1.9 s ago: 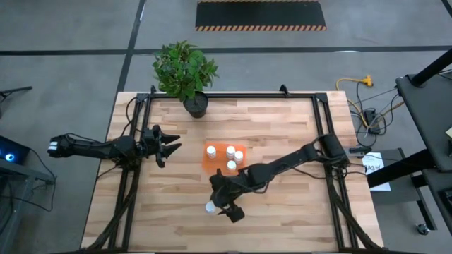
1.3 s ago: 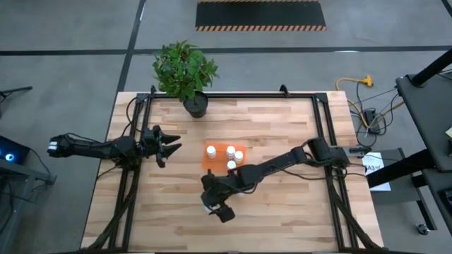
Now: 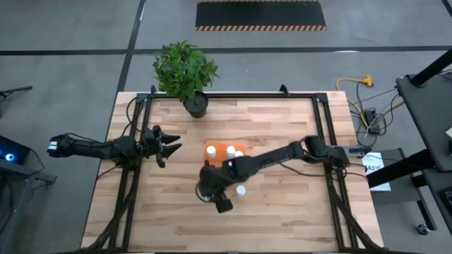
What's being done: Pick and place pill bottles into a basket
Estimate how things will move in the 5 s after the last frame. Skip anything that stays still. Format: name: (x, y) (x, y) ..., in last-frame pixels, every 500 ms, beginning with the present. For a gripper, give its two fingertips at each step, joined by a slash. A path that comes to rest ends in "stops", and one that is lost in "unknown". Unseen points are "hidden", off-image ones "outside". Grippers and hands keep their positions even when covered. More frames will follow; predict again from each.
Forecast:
white pill bottle: (208, 196) (204, 171) (207, 161) (211, 160) (214, 162) stops
robot's right gripper: (208, 201)/(205, 195) (199, 175)/(198, 168) (204, 164)/(203, 158) (208, 159)/(209, 153) (211, 160)/(211, 154) (213, 162)/(213, 156) (213, 164)/(213, 155) (218, 162)/(218, 153) (239, 178)/(237, 169) (245, 195)/(241, 185) (245, 197)/(240, 185)

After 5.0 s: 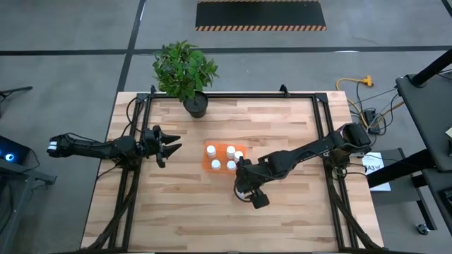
white pill bottle: (241, 191) (241, 191) hidden hidden hidden (222, 156) stops
robot's right gripper: (245, 197)/(240, 185) (243, 199)/(238, 186) (241, 195)/(239, 189) (231, 179)/(229, 173) (222, 155)/(221, 149) (220, 158)/(219, 152) (218, 158)/(218, 152) (221, 159)/(221, 154) (220, 159)/(219, 147) (211, 154)/(211, 142) (203, 155)/(204, 142)

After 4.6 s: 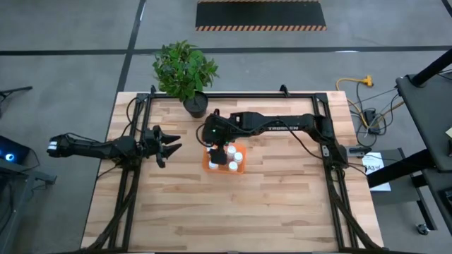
robot's right gripper: (208, 152)/(208, 140) (204, 158)/(205, 145) (230, 156)/(231, 144) (265, 155)/(264, 142) (284, 146)/(280, 132) (296, 147)/(291, 135) (292, 156)/(288, 144) (284, 163)/(282, 150) stops

